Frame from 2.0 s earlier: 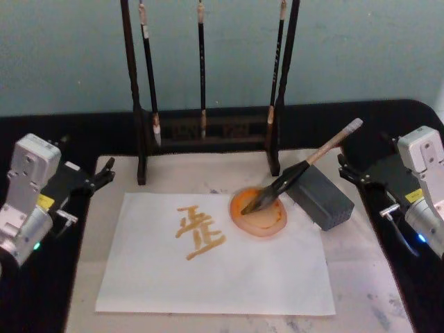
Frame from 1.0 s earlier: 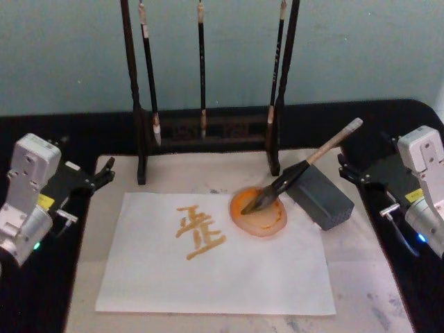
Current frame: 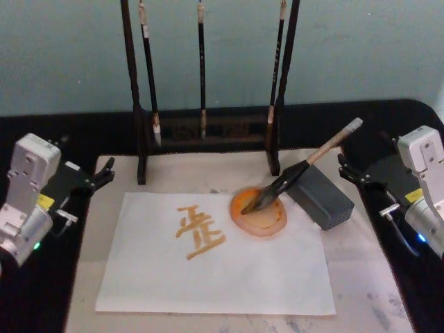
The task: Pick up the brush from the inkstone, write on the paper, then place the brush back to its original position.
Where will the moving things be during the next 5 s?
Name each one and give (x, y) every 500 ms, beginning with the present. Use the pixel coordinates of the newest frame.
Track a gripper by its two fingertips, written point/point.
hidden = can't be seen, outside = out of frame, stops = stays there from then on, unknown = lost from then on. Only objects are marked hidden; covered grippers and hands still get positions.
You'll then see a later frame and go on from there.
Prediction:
robot's right gripper: (340, 155)/(380, 132) (340, 155)/(380, 131) (340, 155)/(380, 132) (336, 155)/(376, 138) (332, 150)/(367, 150) (329, 144)/(356, 154) (322, 136)/(347, 151) (314, 132)/(338, 147) (309, 134)/(332, 150) stops

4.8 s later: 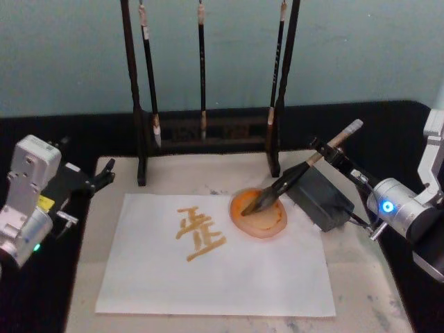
large calligraphy brush: (300, 169) (300, 169) (300, 168) (300, 168) (299, 155) (289, 129) (256, 125) (221, 133) (195, 145) (179, 148) (164, 159)
robot's right gripper: (309, 134)/(331, 150) (312, 136)/(327, 147) (318, 141)/(323, 144) (319, 141)/(323, 144) (316, 125)/(320, 128) (303, 97)/(307, 99) (265, 85)/(270, 85) (216, 102)/(221, 99) (190, 115)/(195, 112) (173, 118)/(178, 114) (156, 130)/(161, 125)

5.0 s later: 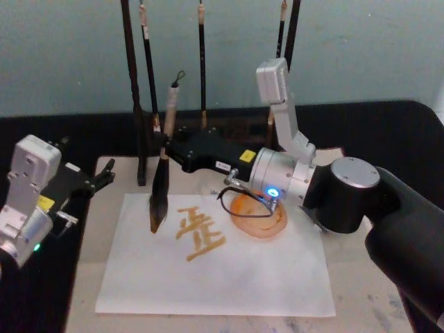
large calligraphy brush: (164, 159) (161, 171) (164, 172) (168, 173) (171, 173) (178, 155) (190, 134) (230, 106) (272, 118) (300, 139) (307, 155)
robot's right gripper: (156, 130)/(161, 125) (152, 143)/(157, 138) (152, 148)/(157, 143) (157, 151)/(162, 145) (162, 149)/(167, 143) (167, 143)/(172, 137) (185, 103)/(191, 98) (234, 72)/(240, 70) (287, 85)/(292, 86) (320, 109)/(323, 113) (327, 126)/(330, 130)

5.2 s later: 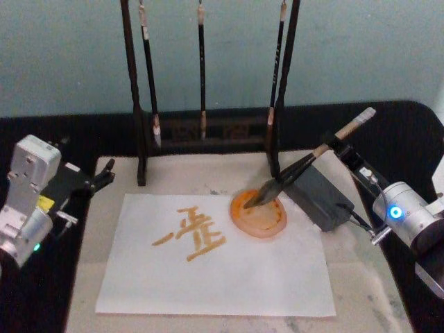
large calligraphy brush: (308, 160) (309, 165) (305, 166) stops
robot's right gripper: (328, 131)/(332, 135) (328, 138)/(332, 142) (325, 139)/(329, 143) (324, 140)/(328, 144) (321, 137)/(329, 146) (317, 132)/(333, 150) (316, 131)/(334, 152) (316, 132)/(335, 152) (327, 140)/(345, 162) (332, 143)/(356, 160) (312, 137)/(351, 136)

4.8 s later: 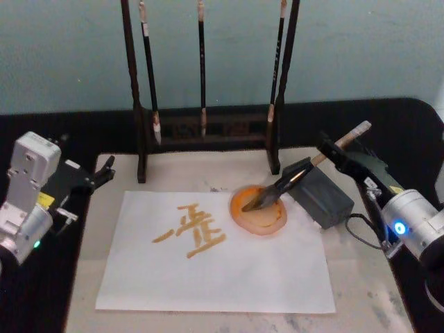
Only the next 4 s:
robot's right gripper: (321, 134)/(354, 140) (306, 145)/(347, 136) (302, 148)/(345, 137) stops

